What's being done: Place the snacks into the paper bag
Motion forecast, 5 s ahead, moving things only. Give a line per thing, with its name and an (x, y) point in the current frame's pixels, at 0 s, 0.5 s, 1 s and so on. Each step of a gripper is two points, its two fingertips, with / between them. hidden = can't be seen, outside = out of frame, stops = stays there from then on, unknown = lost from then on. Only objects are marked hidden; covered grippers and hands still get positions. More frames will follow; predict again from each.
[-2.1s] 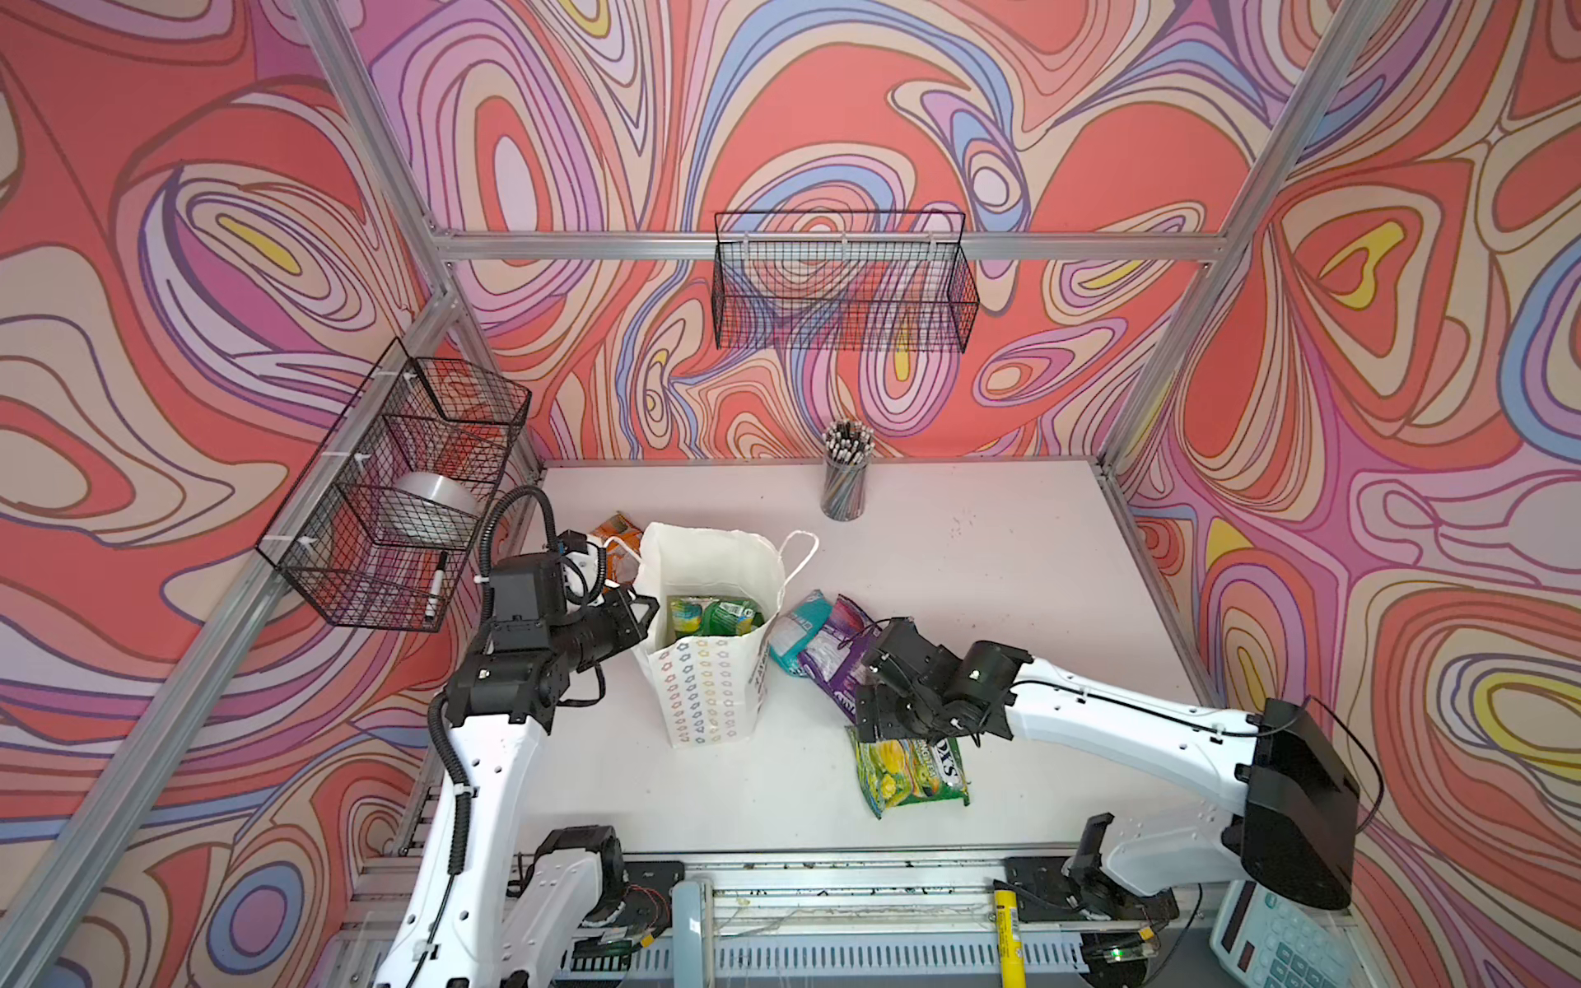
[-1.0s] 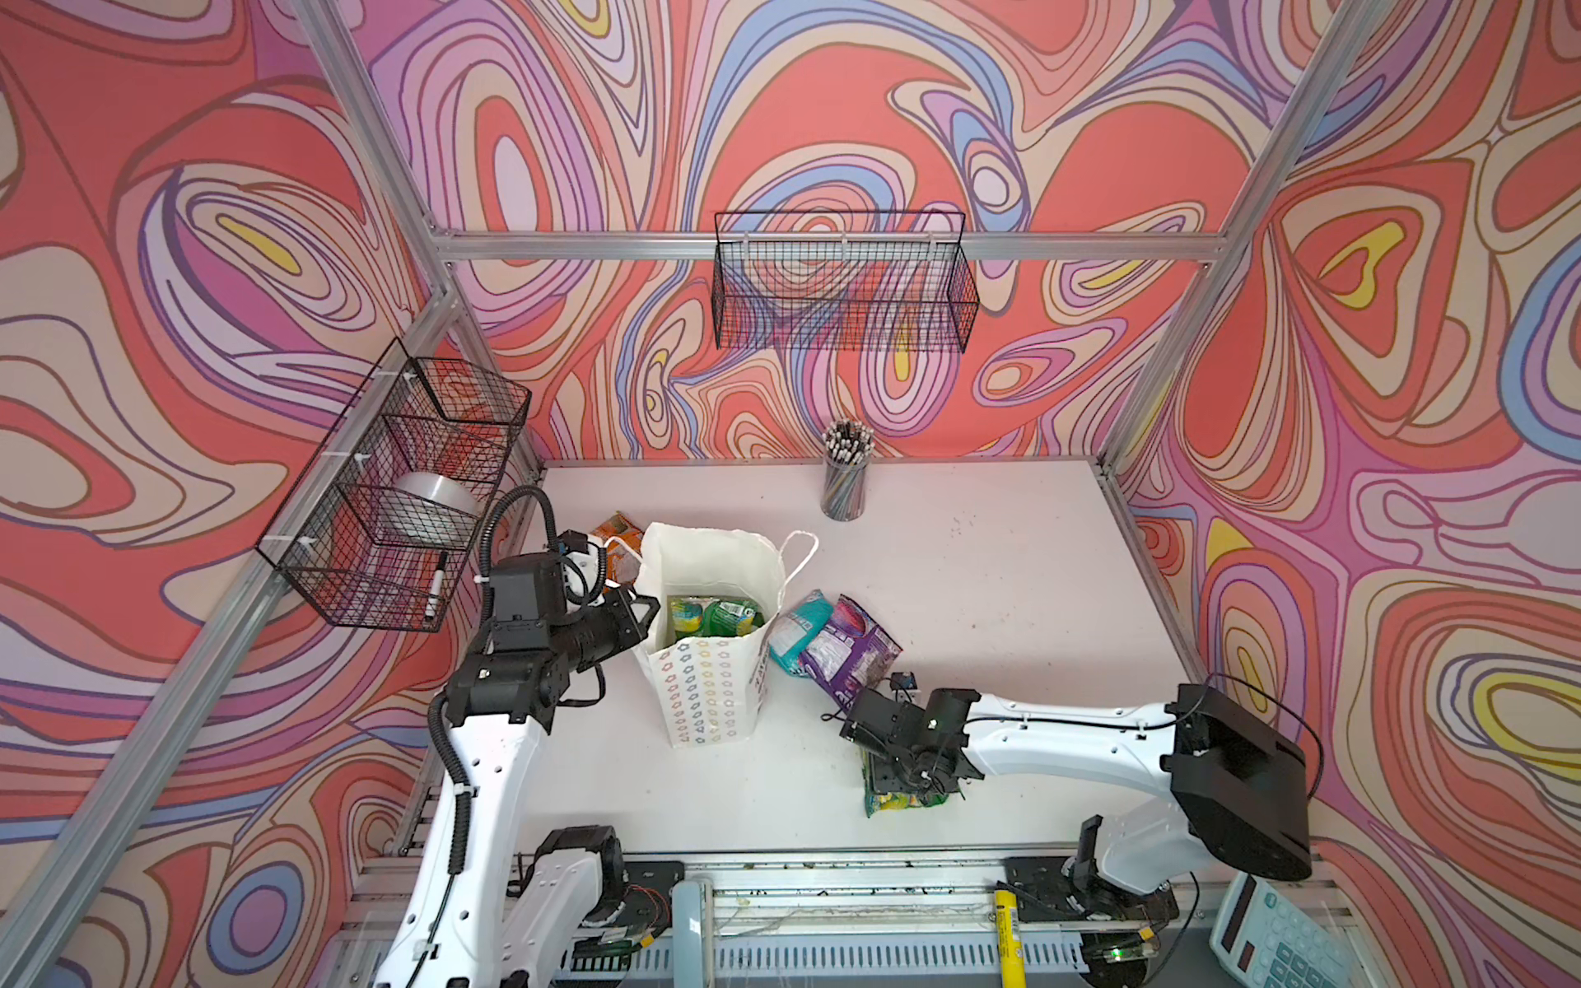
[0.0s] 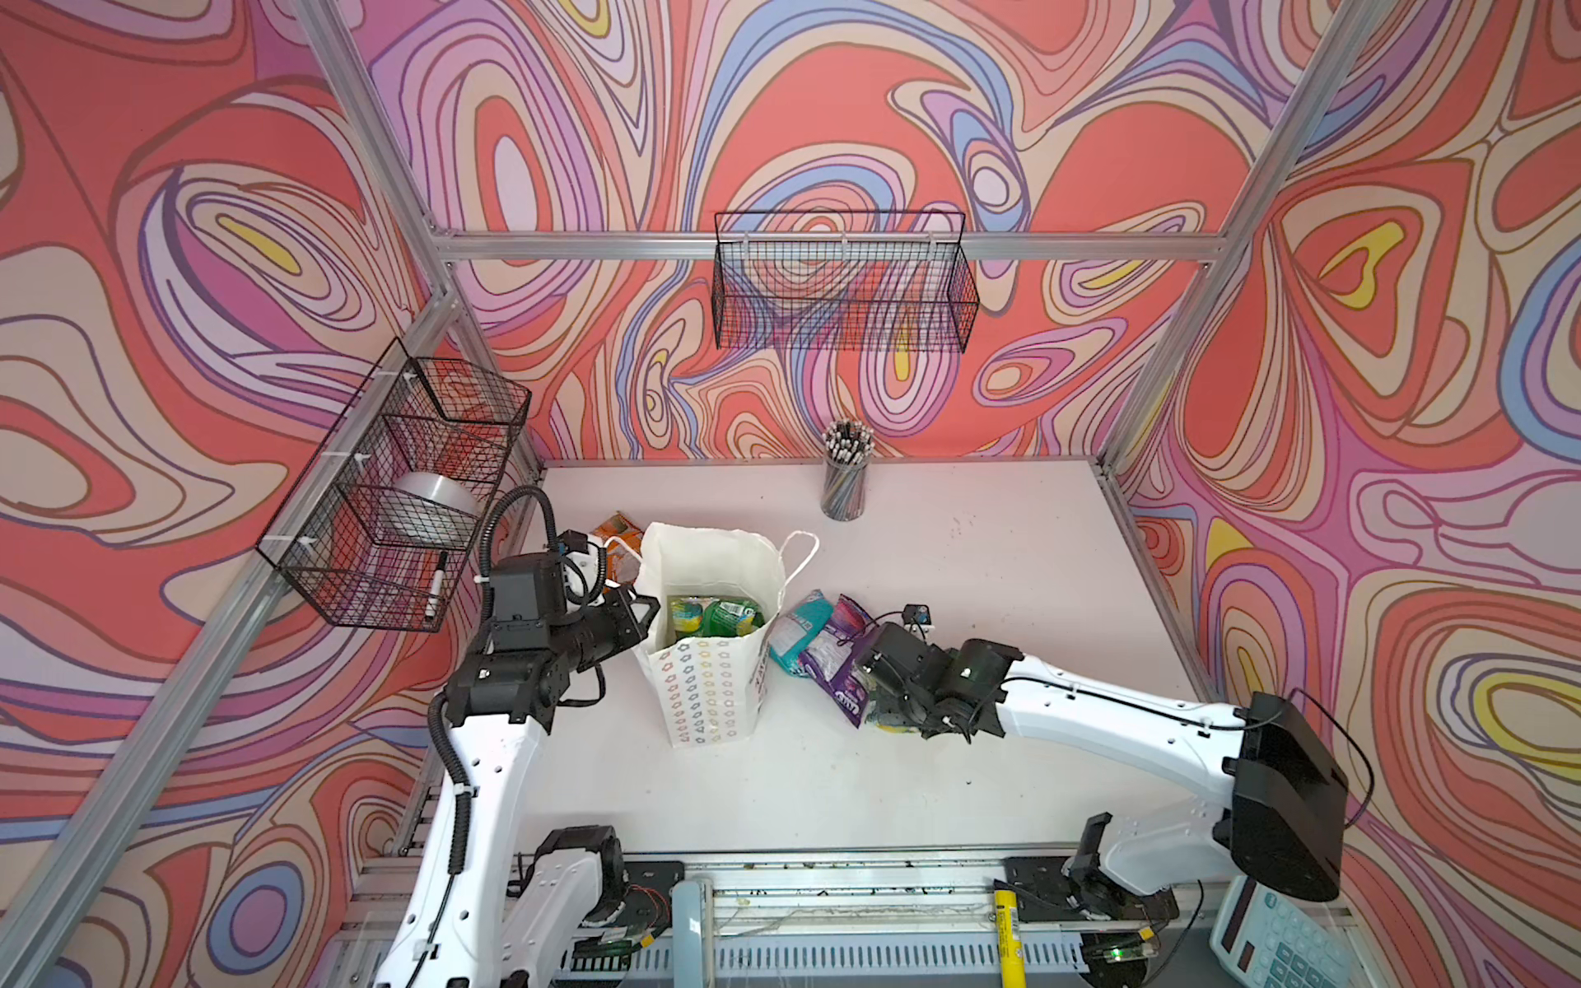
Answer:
yellow-green snack packet: (899, 699) (846, 617) (792, 536) (739, 454) (692, 549) (691, 585) (692, 598) (706, 618) (716, 622) stops
robot's right gripper: (895, 696)/(906, 697) (899, 572)/(910, 573) (860, 469)/(872, 469) (745, 461)/(756, 458) (701, 562)/(711, 558) (703, 587)/(713, 583) (697, 596)/(722, 586) (644, 574)/(685, 548) (703, 527)/(772, 492) (799, 518)/(871, 503) (779, 539)/(779, 539)

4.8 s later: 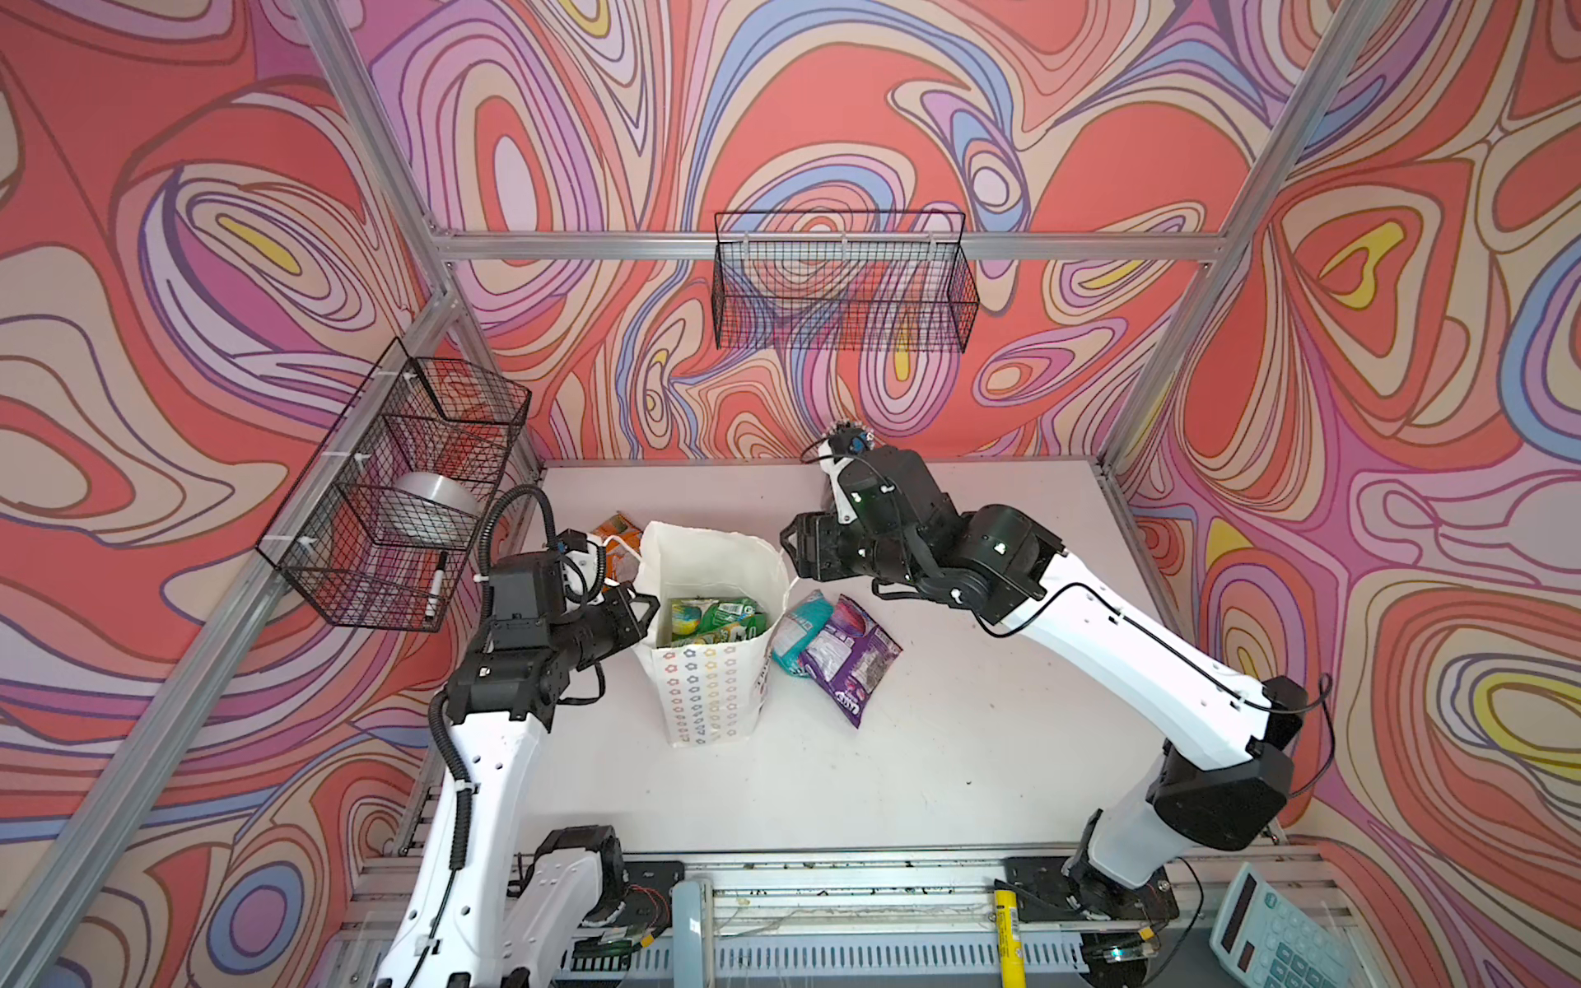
white dotted paper bag: (709, 630) (704, 625) (795, 514) (897, 590) stops
yellow-green snack packet: (716, 622) (716, 635) (788, 536) (891, 583) stops
purple snack packet: (847, 657) (847, 657) (847, 657) (847, 657) (805, 646) (778, 640) stops
teal snack packet: (800, 632) (800, 632) (793, 635) (791, 635) (747, 633) (719, 632) stops
robot's left gripper: (655, 604)/(656, 603) (651, 596)/(652, 595) (759, 500)/(761, 499) (893, 557)/(895, 557) (813, 553)/(815, 552) (846, 563)/(848, 562) (851, 563)/(853, 563) (827, 537)/(885, 532) (773, 524)/(840, 540) (680, 569)/(755, 584) (661, 585)/(734, 601)
robot's right gripper: (784, 537)/(827, 532) (754, 517)/(754, 517) (918, 399)/(918, 399) (1011, 449)/(1011, 449) (937, 465)/(937, 465) (959, 473)/(959, 473) (965, 459)/(965, 459) (956, 448)/(1014, 458) (1016, 463)/(1094, 481) (964, 531)/(1029, 545) (969, 544)/(982, 548)

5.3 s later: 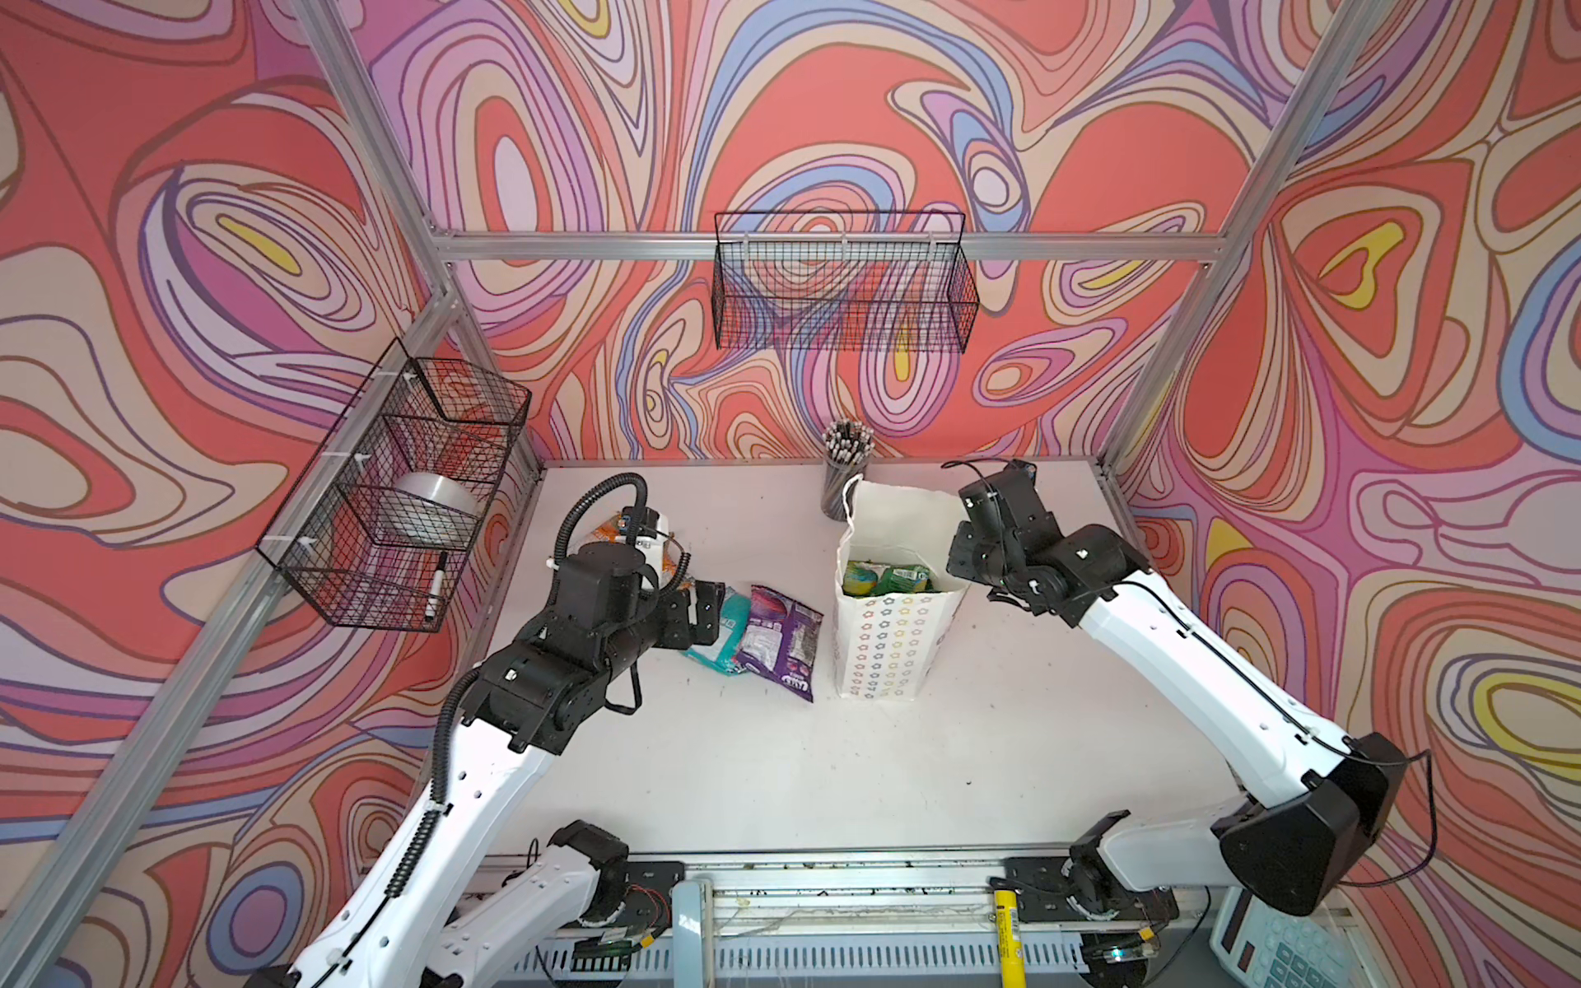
orange and pink snack packet: (635, 571) hidden hidden (647, 590) (646, 591) (643, 592) (642, 580) (715, 536) (873, 518) (925, 530) (902, 542)
robot's left gripper: (650, 584)/(721, 588) (638, 605)/(704, 588) (620, 594)/(671, 563) (623, 586)/(665, 563) (639, 577)/(644, 574) (645, 575)/(646, 573) (636, 573)/(638, 571) (678, 521)/(680, 520) (926, 517)/(928, 517) (915, 500)/(917, 500) (907, 514)/(909, 514)
robot's right gripper: (974, 549)/(974, 549) (961, 545)/(961, 545) (939, 544)/(939, 544) (937, 544)/(937, 544) (940, 546)/(940, 546) (940, 546)/(940, 546) stops

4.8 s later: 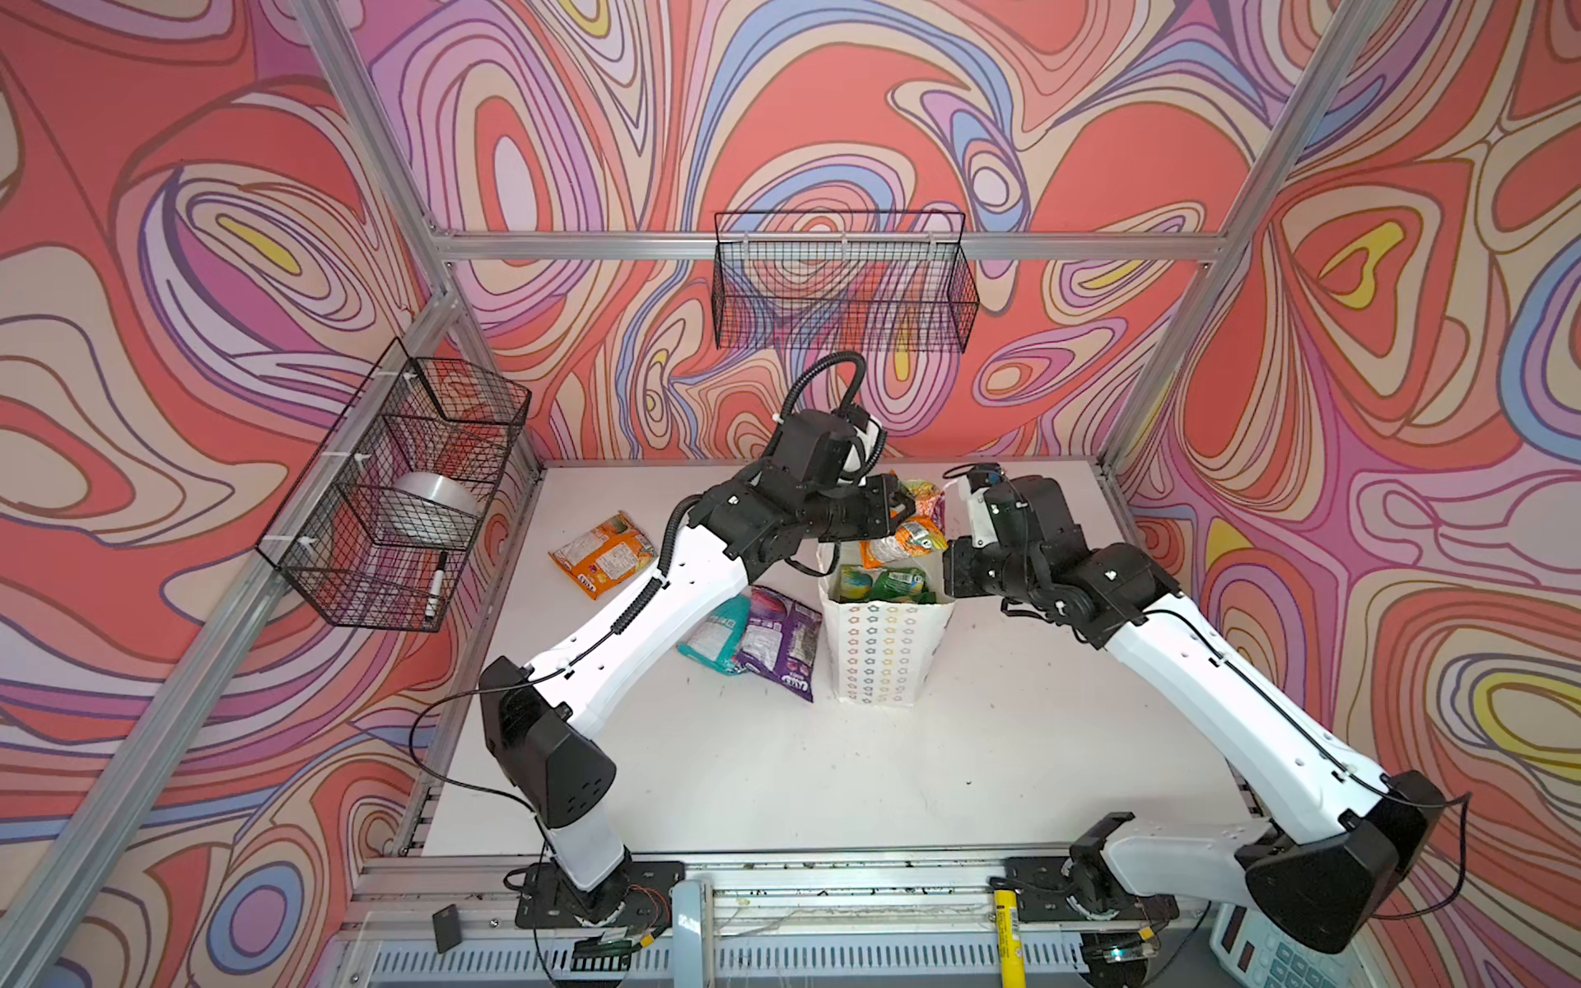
orange and pink snack packet: (907, 526) (896, 561) (887, 577) stops
robot's left gripper: (909, 509)/(911, 509) (904, 539)/(906, 539) (898, 555)/(900, 555) (887, 552)/(900, 554) (883, 518)/(934, 525) (824, 500)/(896, 518) (660, 557)/(735, 545) (616, 616)/(670, 583) (587, 584)/(635, 554) (571, 549)/(618, 520) (576, 560)/(622, 532)

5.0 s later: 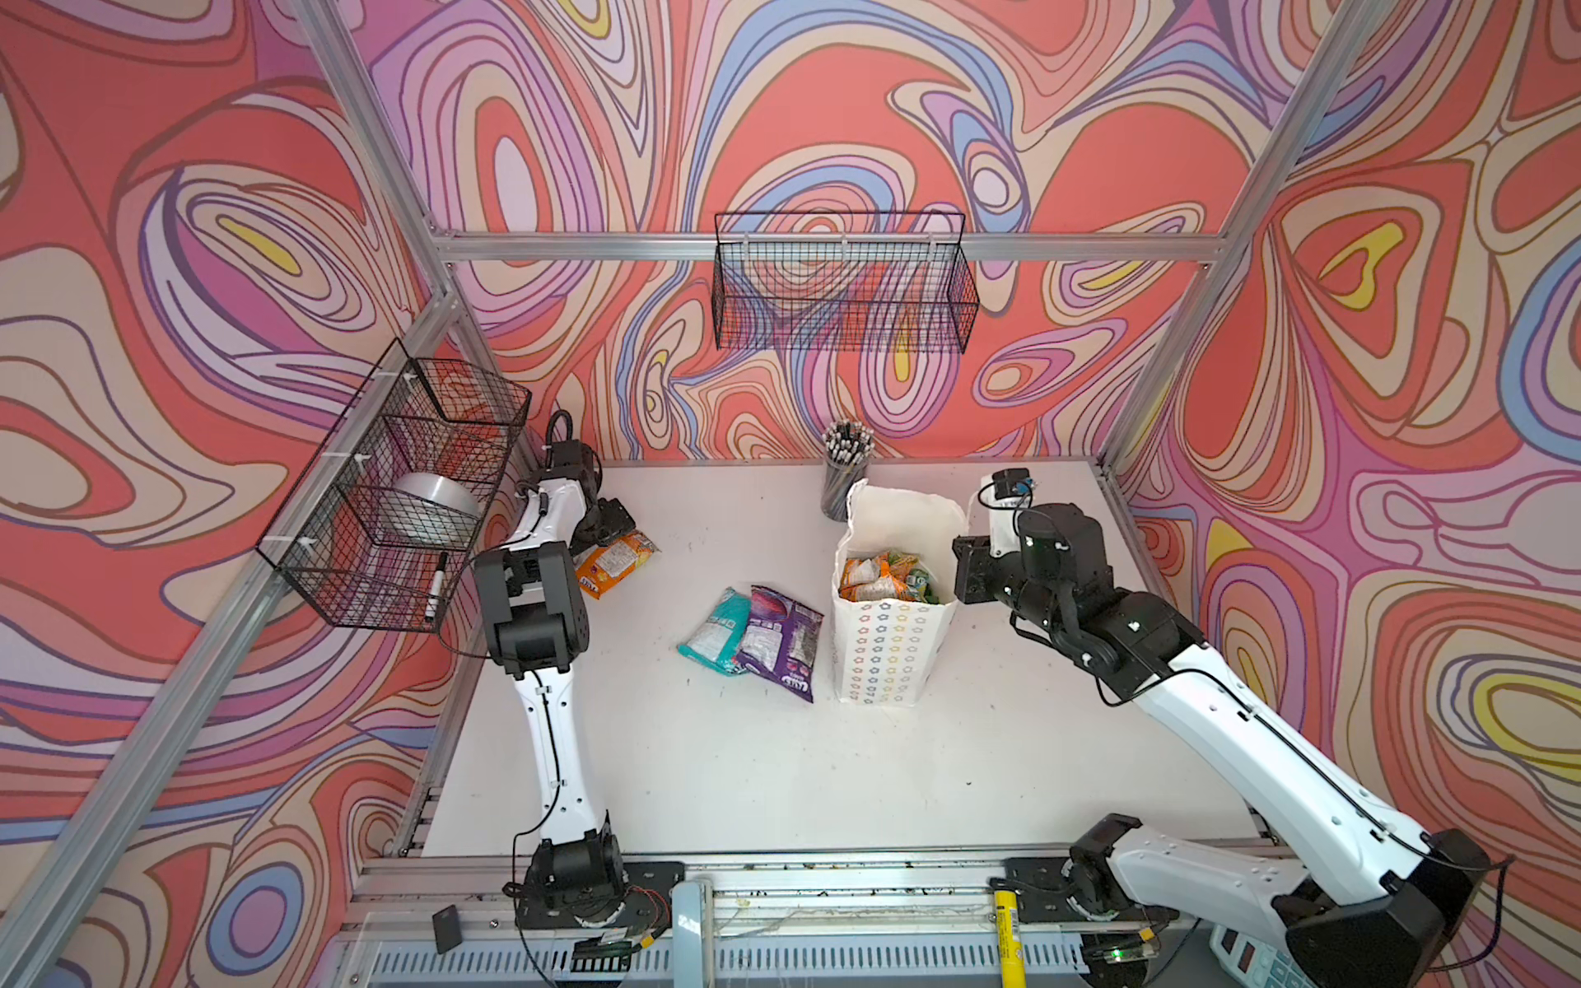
orange snack packet: (610, 561) (610, 561) (613, 563) (643, 574) (694, 553) (778, 515) (887, 475) (926, 478) (918, 510) (911, 540) (909, 556)
robot's left gripper: (577, 560)/(622, 532) (584, 561)/(617, 540) (605, 559)/(612, 553) (628, 581)/(635, 574) (669, 552)/(677, 545) (744, 491)/(755, 487) (861, 446)/(874, 446) (954, 453)/(967, 454) (919, 480)/(931, 480) (903, 521)/(915, 521) (907, 524)/(919, 526)

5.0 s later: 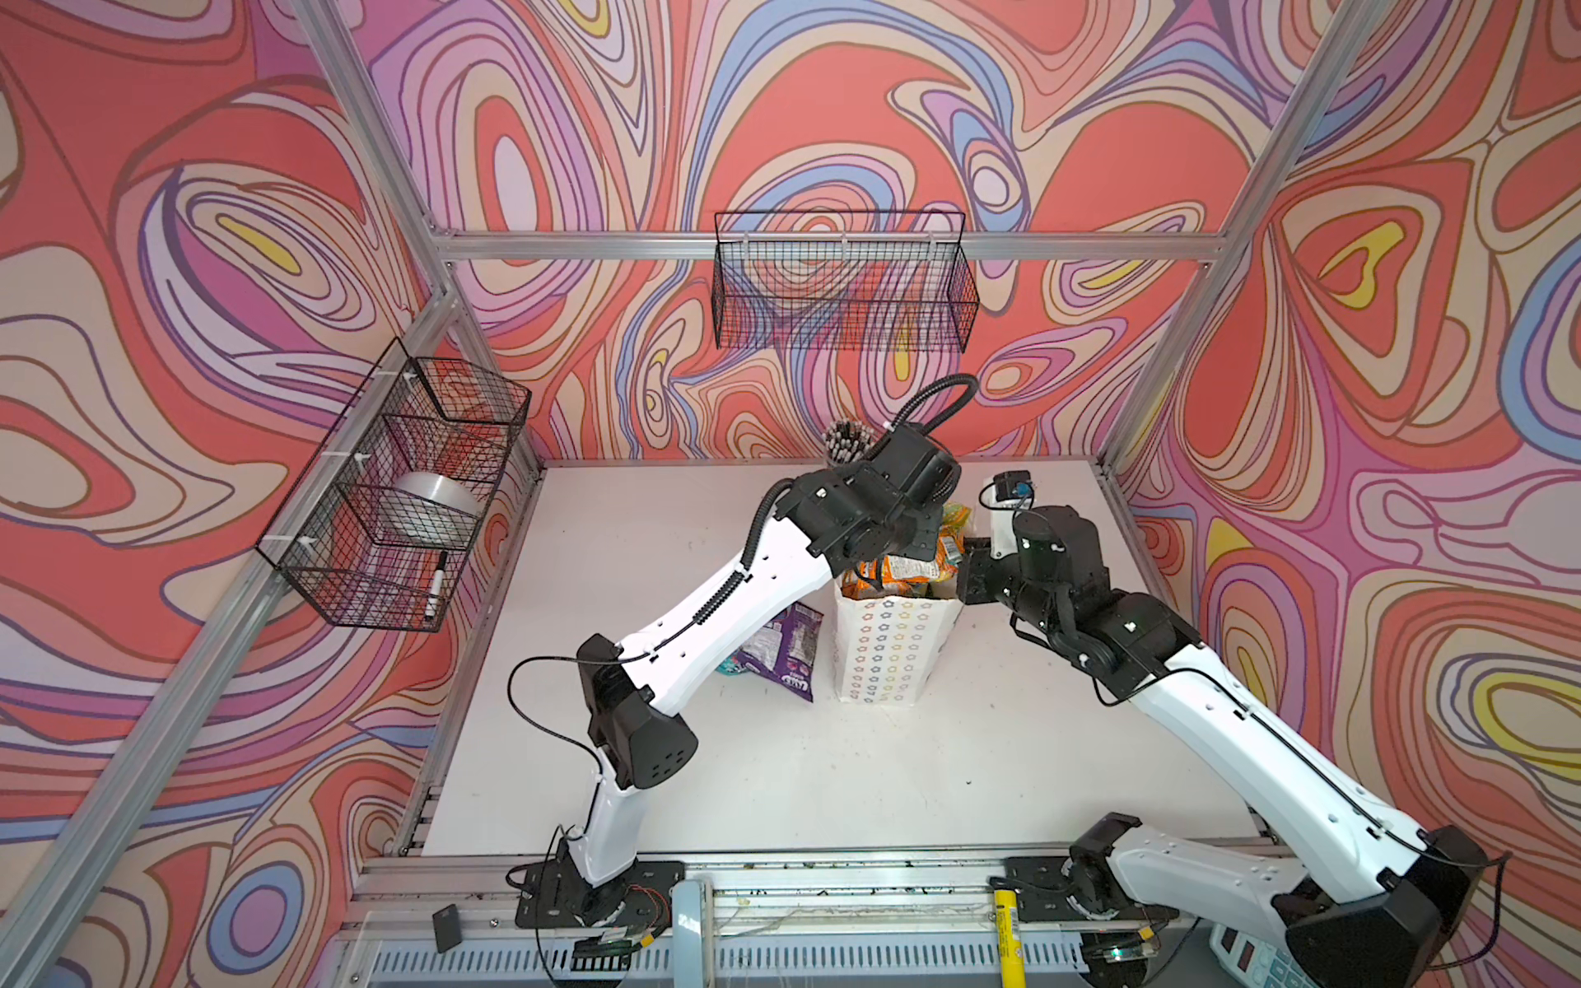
robot's left gripper: (907, 524)/(919, 527) (901, 533)/(913, 536) (903, 552)/(915, 555) (887, 566)/(923, 576) (879, 519)/(953, 534) (842, 477)/(924, 493) (690, 549)/(765, 545) (717, 605)/(766, 594) (747, 617)/(787, 607) (765, 619)/(788, 614) (783, 618)/(784, 618)

